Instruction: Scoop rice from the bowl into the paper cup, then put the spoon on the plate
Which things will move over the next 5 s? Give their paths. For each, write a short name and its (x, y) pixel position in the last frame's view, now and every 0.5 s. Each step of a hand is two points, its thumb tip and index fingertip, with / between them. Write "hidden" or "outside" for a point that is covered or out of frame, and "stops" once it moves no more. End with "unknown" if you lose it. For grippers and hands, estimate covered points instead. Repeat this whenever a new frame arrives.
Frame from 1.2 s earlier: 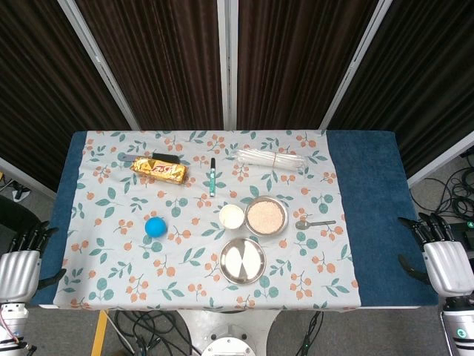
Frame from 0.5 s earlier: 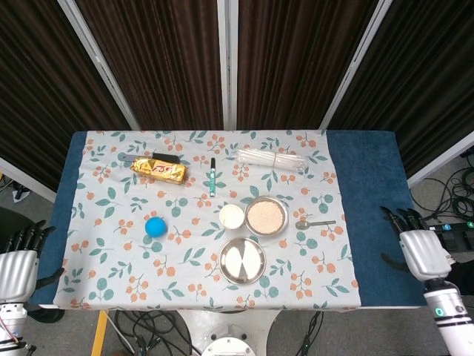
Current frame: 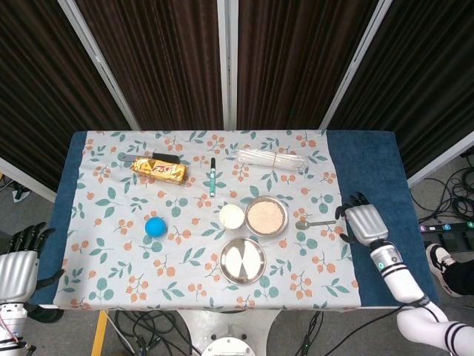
metal spoon: (315, 224) (315, 224) (315, 224) (314, 223) (321, 216) (303, 210) (281, 211) (277, 211) (280, 209) (269, 203) (251, 203)
right robot hand: (341, 235)/(336, 218) (328, 229)/(324, 217) (323, 227)/(319, 218) (321, 226)/(318, 221) (330, 219)/(326, 214) (310, 211)/(305, 206) (285, 211)/(277, 206) (282, 211)/(273, 206) (287, 209)/(278, 204) (276, 203)/(268, 198) (255, 202)/(246, 197)

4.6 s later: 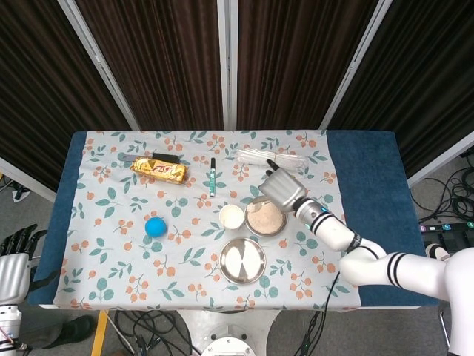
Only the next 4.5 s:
metal spoon: (264, 202) (248, 204) (240, 202) (239, 203) (238, 203) (241, 199) (247, 229) (245, 257) stops
right robot hand: (271, 202)/(264, 197) (251, 202)/(242, 197) (246, 196)/(236, 194) (246, 197)/(241, 193) (244, 197)/(240, 193) (247, 194)/(242, 189) (250, 225)/(242, 221) (249, 254)/(240, 247) (248, 255)/(235, 242) (338, 231)/(326, 197)

